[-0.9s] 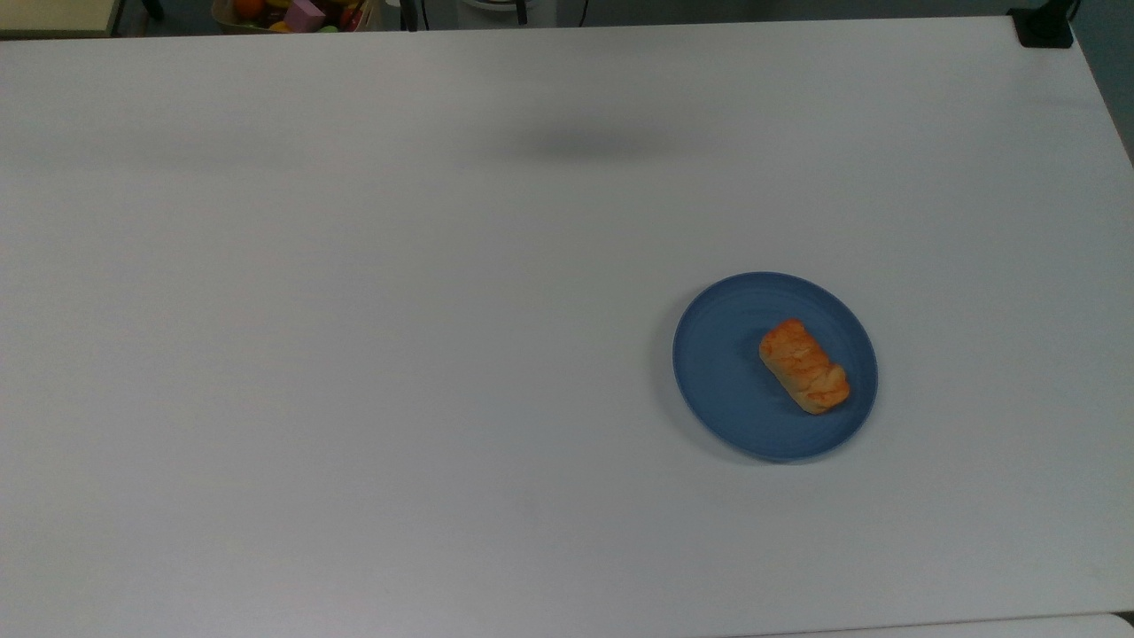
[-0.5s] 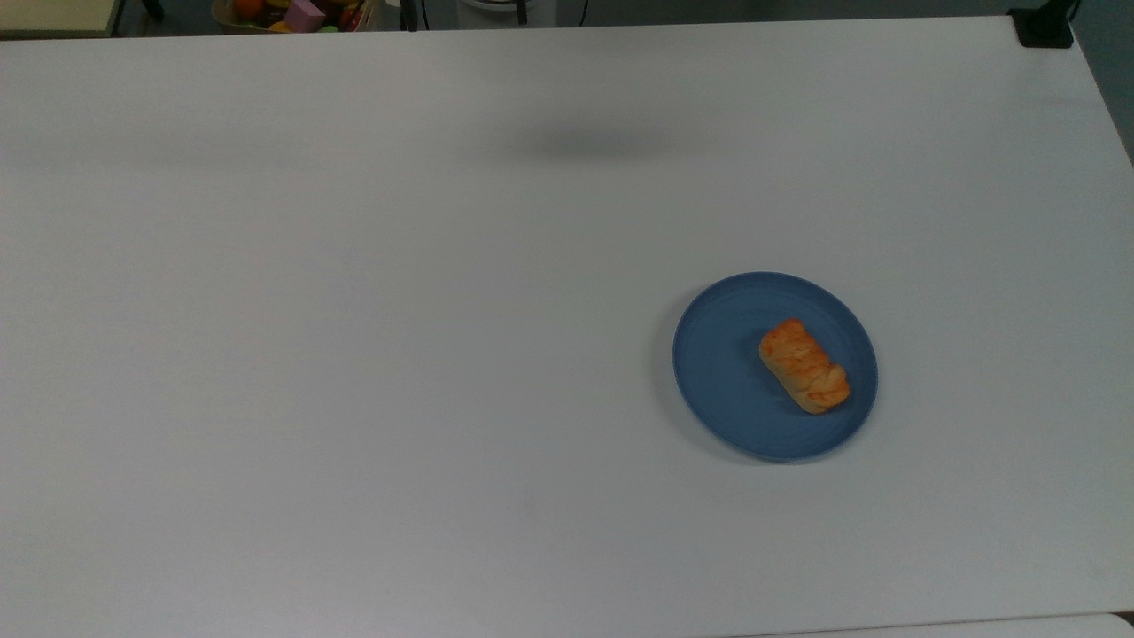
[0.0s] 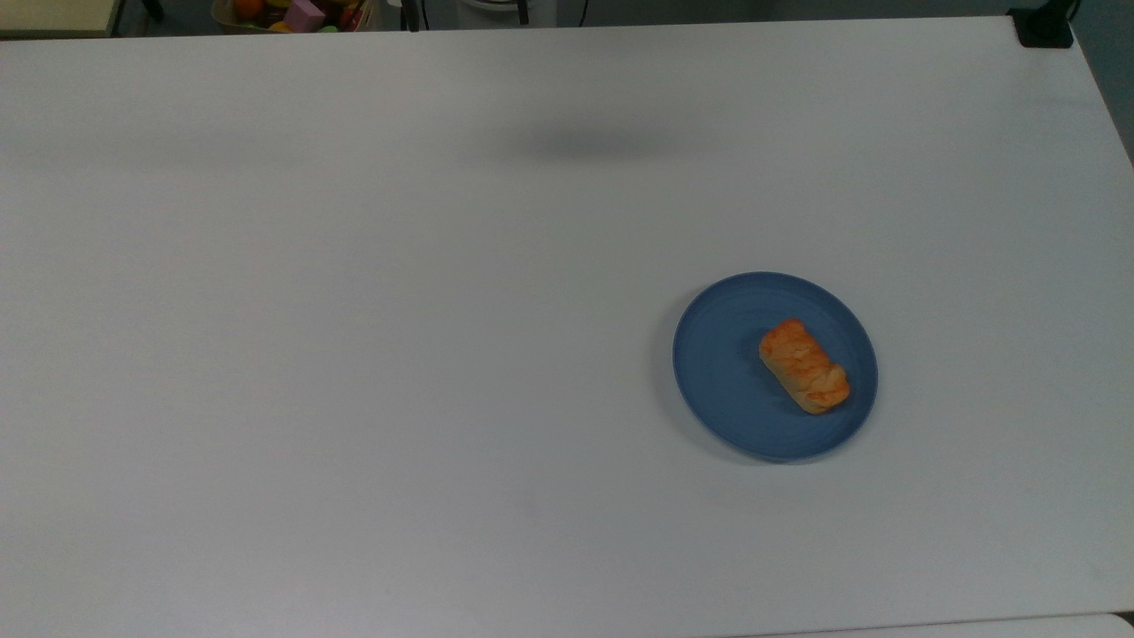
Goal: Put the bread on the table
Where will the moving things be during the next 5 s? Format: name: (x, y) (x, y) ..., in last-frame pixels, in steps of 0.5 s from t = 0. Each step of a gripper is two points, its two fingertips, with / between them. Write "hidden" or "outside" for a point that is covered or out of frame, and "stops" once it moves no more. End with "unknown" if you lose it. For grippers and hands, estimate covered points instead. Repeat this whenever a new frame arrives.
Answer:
gripper: (418, 25)/(518, 19) (481, 56)/(578, 43) (586, 132)/(681, 108) (673, 224)/(763, 194) (731, 300)/(810, 269) (756, 347)/(828, 315) (763, 357)/(832, 325) (759, 363)/(826, 335) (766, 364)/(814, 343) (776, 362)/(806, 349) (776, 354)/(805, 343)

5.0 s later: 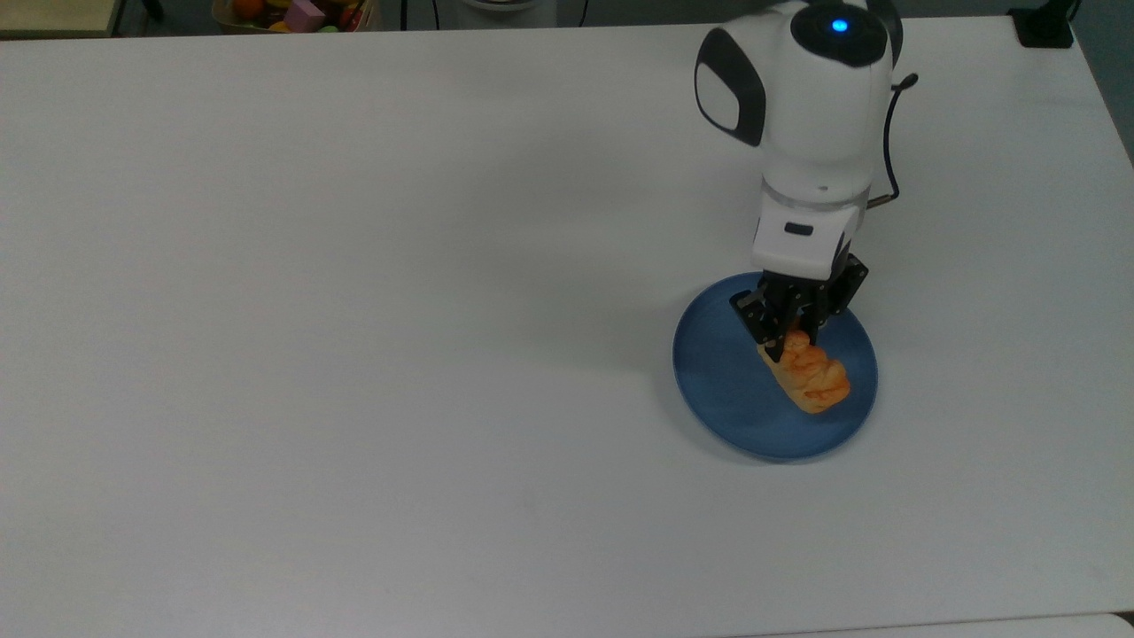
golden-brown bread: (803, 365) (738, 312) (540, 298) (356, 317) (240, 371) (167, 408) (151, 422) stops
gripper: (777, 353)/(805, 342) (715, 298)/(751, 289) (507, 284)/(545, 280) (329, 285)/(366, 286) (190, 348)/(224, 352) (156, 393)/(187, 399) (135, 404)/(167, 410) (115, 397)/(183, 411) (53, 314)/(150, 331) (127, 96)/(222, 112) outside

